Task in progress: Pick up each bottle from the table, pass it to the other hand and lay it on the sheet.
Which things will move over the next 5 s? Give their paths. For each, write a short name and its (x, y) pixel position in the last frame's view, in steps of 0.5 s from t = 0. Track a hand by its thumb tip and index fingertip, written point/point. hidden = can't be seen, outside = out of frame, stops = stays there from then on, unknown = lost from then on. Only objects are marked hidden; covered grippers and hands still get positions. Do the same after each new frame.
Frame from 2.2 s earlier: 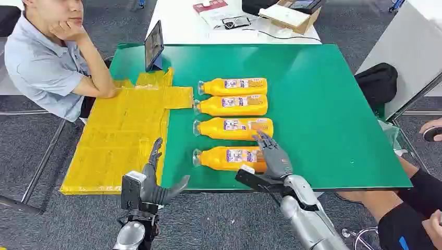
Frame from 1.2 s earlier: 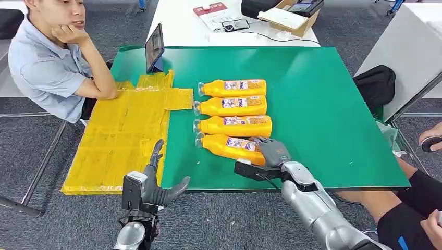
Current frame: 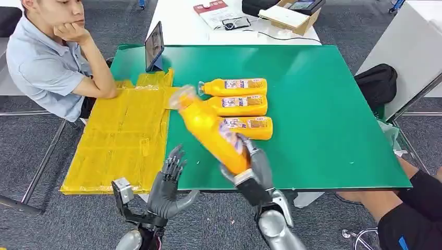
orange detergent bottle: (214, 134) (180, 165) (170, 176) (171, 179) (170, 172) (138, 155) (132, 149) (135, 146) (137, 146) stops
orange detergent bottle: (235, 128) (235, 128) (235, 128) (235, 128) (235, 128) (235, 128) (234, 128) (233, 128) (234, 129) (235, 129) (239, 137)
left robot hand: (198, 191)/(181, 146) (194, 189)/(177, 144) (192, 188)/(176, 141) (191, 190)/(177, 141) (186, 179)/(172, 146) (155, 154)/(131, 142) (148, 152)/(132, 137) (147, 157)/(146, 133) (152, 159)/(153, 128) (160, 160)/(157, 122) (140, 140)/(125, 113)
right robot hand: (223, 168)/(238, 135) (195, 194)/(201, 156) (186, 204)/(189, 165) (186, 205)/(188, 166) (185, 212)/(194, 164) (182, 219)/(196, 162) (186, 218)/(195, 161) (191, 216)/(195, 159) (193, 214)/(194, 160) (193, 213)/(193, 161) (202, 208)/(206, 157)
human hand (man's right) on the left: (72, 24)/(55, 29) (65, 26)/(48, 31) (66, 27)/(48, 31) (67, 26)/(49, 31) (68, 25)/(50, 30) (67, 26)/(49, 30) (67, 27)/(49, 31) (67, 27)/(49, 32) (105, 39)/(97, 44) (169, 59)/(178, 64) (208, 127)/(210, 137)
human hand on the right: outside outside outside outside outside (432, 237)/(412, 241) (418, 232)/(397, 235) (401, 225)/(378, 229) outside outside outside

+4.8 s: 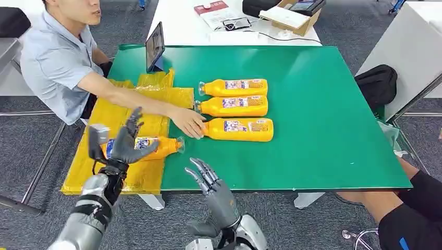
orange detergent bottle: (138, 148) (138, 148) (138, 148) (134, 126) (131, 103) (137, 82) stops
orange detergent bottle: (235, 129) (247, 150) (247, 154) (248, 150) (249, 146) (250, 147) (255, 145) (256, 142) (243, 131) (209, 136) (167, 158)
small black handheld device: hidden (425, 133) (419, 133) (418, 134) (417, 134) (416, 131) (415, 128) hidden hidden hidden hidden
left robot hand: (158, 142)/(140, 108) (112, 139)/(102, 119) (119, 137)/(105, 118) (121, 142)/(107, 123) (123, 146)/(109, 128) (124, 148)/(110, 130) (124, 151)/(112, 132) (126, 151)/(113, 132) (148, 161)/(132, 131) (185, 177)/(164, 128) (192, 176)/(172, 126)
right robot hand: (188, 227)/(186, 169) (222, 180)/(235, 138) (238, 170)/(251, 132) (243, 168)/(254, 131) (248, 166)/(258, 131) (250, 165)/(258, 132) (255, 161)/(263, 133) (259, 158)/(266, 133) (248, 151)/(258, 127) (219, 160)/(225, 129) (190, 180)/(180, 144)
human hand (man's right) on the left: (206, 119)/(207, 129) (211, 138)/(216, 148) (212, 132)/(211, 145) (184, 112)/(186, 124) (156, 91)/(161, 103) (151, 62)/(159, 72) (115, 26)/(120, 35) (67, 34)/(47, 38) stops
human hand on the right: outside (425, 138)/(411, 129) (416, 138)/(405, 128) (415, 139)/(405, 130) (414, 140)/(405, 131) (412, 137)/(405, 127) (410, 133)/(405, 124) outside outside outside outside

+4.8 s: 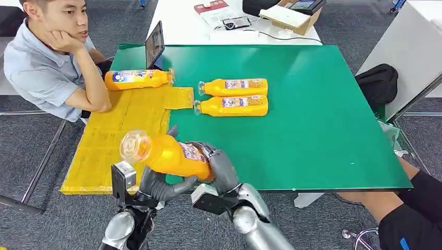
orange detergent bottle: (173, 157) (157, 160) (156, 150) (155, 141) (152, 134) (151, 140) (154, 144) (153, 144) (152, 143) (150, 143) (141, 131)
orange detergent bottle: (232, 106) (232, 106) (232, 106) (232, 106) (232, 106) (232, 106) (232, 106) (236, 118) (241, 132) (246, 147) (245, 147)
small black handheld device: hidden hidden hidden hidden hidden hidden hidden hidden hidden (421, 133) (406, 135)
left robot hand: (195, 178)/(175, 127) (186, 172)/(168, 124) (178, 163)/(161, 123) (170, 155)/(154, 122) (162, 148)/(149, 121) (155, 154)/(154, 122) (169, 156)/(167, 118) (163, 153)/(148, 117) (151, 150)/(121, 116) (139, 146)/(93, 115) (149, 148)/(108, 118)
right robot hand: (197, 178)/(186, 144) (180, 184)/(171, 144) (173, 197)/(164, 153) (166, 210)/(156, 162) (159, 220)/(148, 171) (157, 220)/(147, 171) (163, 218)/(151, 168) (186, 204)/(179, 156) (214, 186)/(213, 143) (242, 169)/(247, 130) (250, 165)/(259, 130)
human hand (man's right) on the left: (66, 32)/(46, 37) (65, 32)/(44, 37) (65, 32)/(44, 37) (64, 32)/(44, 37) (64, 32)/(44, 37) (65, 32)/(44, 37) (62, 27)/(44, 31) (104, 57)/(92, 63) (159, 96)/(153, 106) (213, 135)/(213, 148) (188, 123)/(189, 137)
human hand on the right: outside outside outside outside (395, 237)/(380, 245) (418, 234)/(396, 240) outside outside outside (422, 140)/(407, 129) (405, 141)/(393, 132)

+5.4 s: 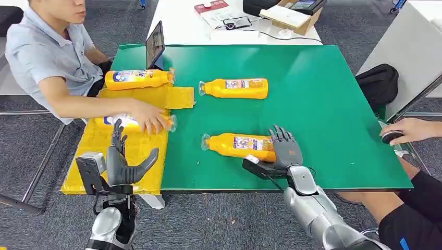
orange detergent bottle: (133, 122) (135, 96) stops
orange detergent bottle: (244, 146) (243, 145) (240, 142) (234, 143) (222, 141) (212, 136) (191, 139) (168, 144) (153, 146) (149, 145) (147, 138)
small black handheld device: (393, 137) (403, 142) (405, 140) (425, 137) hidden hidden hidden hidden hidden hidden hidden
left robot hand: (157, 149)/(119, 120) (163, 152)/(129, 122) (164, 155)/(131, 125) (163, 157)/(131, 127) (170, 164)/(144, 132) (179, 171)/(159, 136) (184, 172)/(166, 136) (183, 168)/(164, 130) (180, 164)/(164, 129) (176, 161)/(162, 132) (173, 155)/(155, 131)
right robot hand: (257, 163)/(269, 130) (255, 162)/(261, 130) (252, 159)/(256, 135) (248, 160)/(252, 136) (238, 162)/(240, 136) (228, 161)/(230, 133) (210, 164)/(211, 134) (191, 173)/(191, 138) (178, 179)/(179, 141) (173, 184)/(177, 142) (170, 192)/(177, 142)
human hand (man's right) on the left: (168, 114)/(169, 128) (161, 93)/(166, 103) (164, 114)/(168, 119) (164, 113)/(168, 119) (164, 113)/(167, 118) (164, 113)/(167, 118) (164, 112)/(167, 117) (164, 111)/(168, 116) (158, 103)/(162, 108) (147, 92)/(152, 97) (134, 92)/(140, 96)
human hand on the right: (391, 143)/(381, 134) (401, 147)/(390, 138) (405, 144)/(394, 137) (428, 139)/(413, 138) (438, 140)/(428, 139) outside outside outside outside outside outside

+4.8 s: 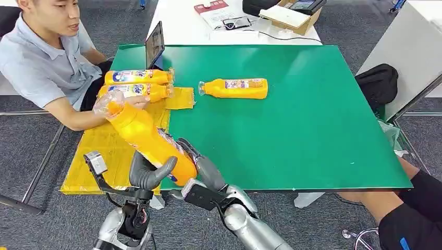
orange detergent bottle: (148, 141) (149, 135) (158, 132) (152, 139) (146, 145) (146, 144) (146, 144) (146, 144) (142, 139) (134, 125) (127, 113)
orange detergent bottle: (235, 88) (235, 88) (235, 88) (235, 88) (235, 88) (235, 88) (237, 109) (240, 142) stops
small black handheld device: hidden hidden hidden hidden hidden hidden hidden (420, 129) (407, 136) (404, 139) (403, 141)
left robot hand: (175, 159)/(159, 131) (170, 152)/(151, 129) (161, 154)/(148, 124) (163, 159)/(155, 124) (164, 164)/(162, 124) (150, 145)/(138, 113) (133, 139)/(113, 114) (132, 142)/(92, 114) (139, 141)/(99, 117) (146, 143)/(109, 120) (151, 146)/(118, 123)
right robot hand: (171, 193)/(178, 141) (167, 196)/(173, 145) (157, 210)/(156, 153) (161, 209)/(154, 156) (166, 208)/(152, 159) (173, 204)/(165, 153) (205, 183)/(210, 135) (243, 163)/(253, 124) (253, 162)/(259, 126) (252, 157)/(257, 126) (251, 153)/(256, 126)
human hand (man's right) on the left: (144, 95)/(149, 99) (126, 86)/(132, 90) (129, 78)/(134, 83) (124, 77)/(130, 81) (119, 75)/(126, 79) (165, 80)/(171, 86) (207, 100)/(211, 109) (206, 131)/(208, 144) (191, 122)/(193, 134) (163, 111)/(166, 121) (134, 102)/(139, 109)
human hand on the right: outside outside outside outside outside outside outside (421, 135)/(405, 127) (409, 143)/(393, 135) (404, 146)/(390, 137) (403, 146)/(391, 138)

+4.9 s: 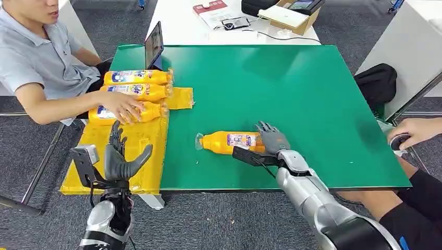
orange detergent bottle: (238, 143) (237, 141) (233, 138) (222, 129) (188, 134) (143, 161) (142, 163) (149, 165) (158, 169) (166, 174) (173, 175)
small black handheld device: (401, 142) (414, 137) (422, 134) hidden hidden hidden hidden hidden hidden hidden hidden
left robot hand: (151, 146)/(117, 122) (151, 147)/(119, 124) (153, 150)/(121, 126) (170, 169)/(147, 135) (194, 190)/(179, 142) (188, 186)/(172, 135) (181, 182)/(162, 134) (171, 173)/(150, 129) (163, 167)/(146, 129) (165, 175)/(163, 142) (189, 191)/(180, 138)
right robot hand: (251, 153)/(256, 125) (251, 153)/(253, 128) (246, 156)/(249, 131) (231, 158)/(241, 129) (205, 171)/(212, 135) (182, 198)/(174, 151) (174, 199)/(172, 154) (173, 199)/(176, 159) (178, 203)/(183, 165) (185, 208)/(188, 169) (186, 206)/(192, 168)
human hand (man's right) on the left: (139, 103)/(145, 110) (111, 98)/(116, 104) (94, 98)/(99, 104) stops
human hand on the right: (401, 148)/(388, 139) (414, 140)/(401, 135) (423, 135)/(408, 133) outside outside outside outside outside outside outside outside

